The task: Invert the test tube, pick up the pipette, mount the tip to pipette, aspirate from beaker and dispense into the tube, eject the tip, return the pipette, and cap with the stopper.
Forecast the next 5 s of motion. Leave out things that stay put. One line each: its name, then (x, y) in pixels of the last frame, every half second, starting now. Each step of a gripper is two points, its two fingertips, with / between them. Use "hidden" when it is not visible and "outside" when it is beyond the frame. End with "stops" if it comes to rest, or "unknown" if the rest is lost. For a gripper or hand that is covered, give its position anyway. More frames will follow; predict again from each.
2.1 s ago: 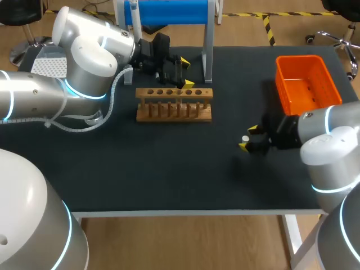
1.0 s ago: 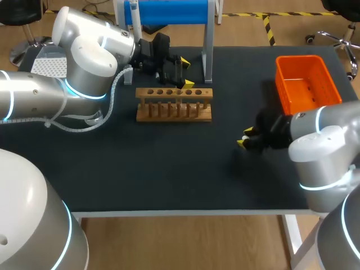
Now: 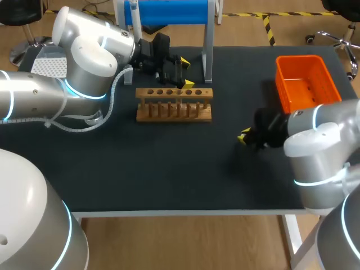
robot's left gripper: (190, 66)/(193, 84) (190, 66)/(193, 84) (190, 66)/(193, 84) (190, 66)/(193, 84) (190, 66)/(193, 84) (188, 66)/(191, 84) (184, 65)/(188, 83) stops
robot's right gripper: (238, 139)/(241, 136) (239, 120)/(241, 116) (239, 99)/(241, 95) (244, 97)/(245, 93) (220, 69)/(221, 65) (211, 72)/(212, 68) (213, 76)/(214, 72) (212, 71)/(214, 67) (193, 57)/(195, 53) (184, 55)/(186, 51) (184, 55)/(186, 51)

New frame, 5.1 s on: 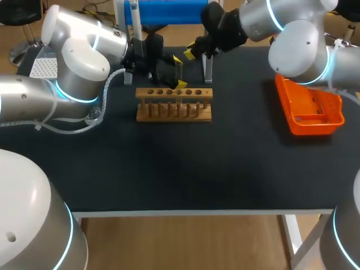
robot's right gripper: (184, 55)/(186, 51) (180, 57)/(181, 54) (175, 59)/(177, 55) (175, 61)/(176, 57) (173, 59)/(175, 55) (173, 61)/(175, 57) (173, 58)/(174, 54) (173, 61)/(175, 58) (174, 63)/(176, 59) (170, 64)/(179, 51) (176, 62)/(182, 45)

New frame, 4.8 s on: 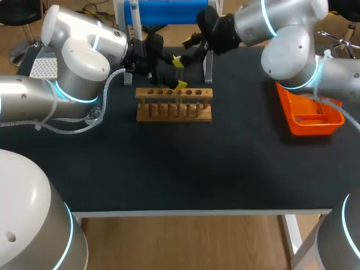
robot's right gripper: (173, 63)/(181, 47) (179, 62)/(182, 43) (182, 60)/(181, 42) (179, 58)/(178, 43) (173, 51)/(173, 50) (170, 53)/(170, 53) (170, 54)/(170, 54) (171, 48)/(171, 48) (194, 52)/(194, 41) (212, 66)/(217, 47) (214, 71)/(221, 51)

